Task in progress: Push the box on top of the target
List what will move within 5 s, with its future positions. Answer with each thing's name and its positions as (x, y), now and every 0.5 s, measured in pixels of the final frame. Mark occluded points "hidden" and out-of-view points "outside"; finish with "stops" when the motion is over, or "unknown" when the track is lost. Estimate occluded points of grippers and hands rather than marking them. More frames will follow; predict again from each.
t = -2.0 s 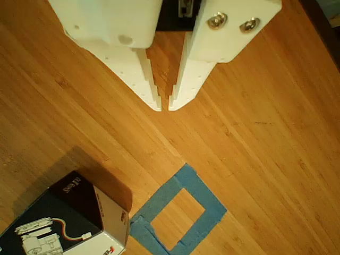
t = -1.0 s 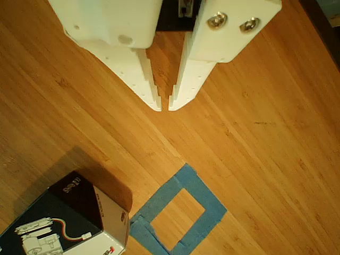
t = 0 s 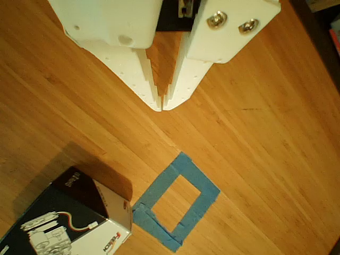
black and white servo box: (67, 223) (68, 213) (85, 207) (99, 189) (114, 175) (126, 186) (143, 178) (159, 170) (179, 158) (200, 144) (196, 152)

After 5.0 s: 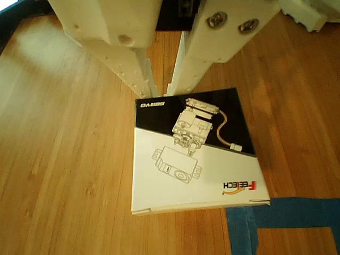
black and white servo box: (196, 152) (176, 158) (167, 160) (165, 157) (166, 154) (165, 153) (160, 150) (158, 151) (156, 151) (156, 152) (179, 138)

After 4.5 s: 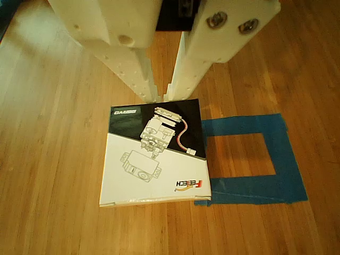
black and white servo box: (157, 152) (180, 137) (204, 121) (208, 105) (191, 89) (171, 78) (173, 61) (163, 66) (168, 62) (170, 63) (171, 63)

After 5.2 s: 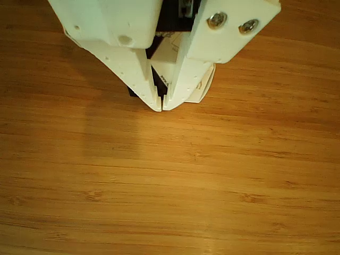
black and white servo box: (171, 63) (164, 64) (162, 64) (162, 64) (160, 63) (170, 90) (179, 118) (176, 154) (154, 205) (140, 219) (141, 193)

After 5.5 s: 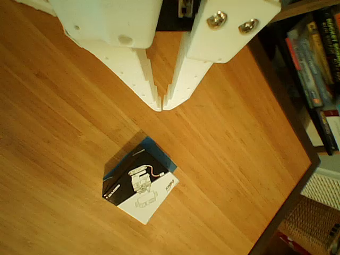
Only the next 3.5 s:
black and white servo box: (140, 183) (148, 190) (148, 197) (138, 203) (130, 212) (135, 226) stops

